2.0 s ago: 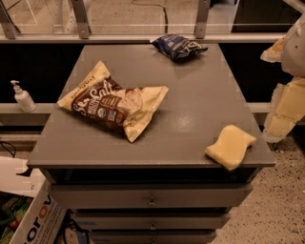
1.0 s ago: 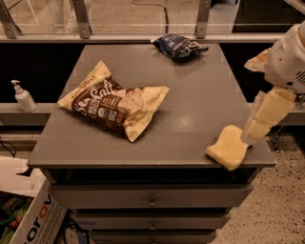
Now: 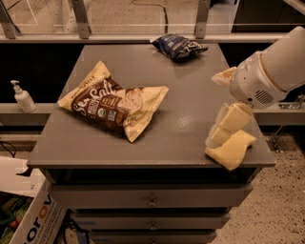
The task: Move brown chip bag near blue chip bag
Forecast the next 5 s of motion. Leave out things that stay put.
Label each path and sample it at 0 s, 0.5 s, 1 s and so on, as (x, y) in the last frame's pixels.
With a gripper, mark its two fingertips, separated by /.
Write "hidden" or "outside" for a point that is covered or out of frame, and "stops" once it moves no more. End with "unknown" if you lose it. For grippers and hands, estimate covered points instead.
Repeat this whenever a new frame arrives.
brown chip bag: (111, 103) (111, 103) (111, 103) (109, 103) (103, 103) (98, 103) (95, 103) (96, 102) (107, 100) (126, 93) (151, 78)
robot gripper: (210, 144)/(213, 79) (199, 140)/(205, 74) (178, 137)/(186, 74) (159, 135)/(169, 78) (149, 130)/(157, 86) (139, 125)/(146, 94) (137, 119)/(139, 104) (139, 114)/(140, 109) (151, 102)/(152, 97) (169, 84)/(170, 79) (192, 62)/(193, 57)

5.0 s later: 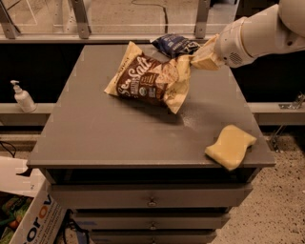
brown chip bag: (151, 78) (158, 75) (170, 71) (185, 65) (191, 62) (193, 61) (194, 59) (197, 57) (197, 57) (193, 60) (188, 65)
robot gripper: (192, 62)/(193, 57) (198, 58)/(199, 53) (210, 53)/(211, 48) (225, 47)/(226, 42) (230, 45)/(231, 41) (230, 44)/(231, 40) (231, 41)/(231, 37) (234, 40)/(234, 36) (234, 40)/(234, 36) (231, 45)/(237, 32) (230, 55)/(252, 18)

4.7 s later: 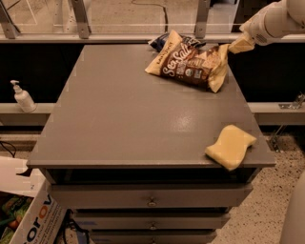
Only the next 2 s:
robot gripper: (229, 49)/(240, 28) (231, 58)/(257, 13) (235, 63)/(267, 10) (241, 66)/(273, 14) (246, 69)/(279, 18)

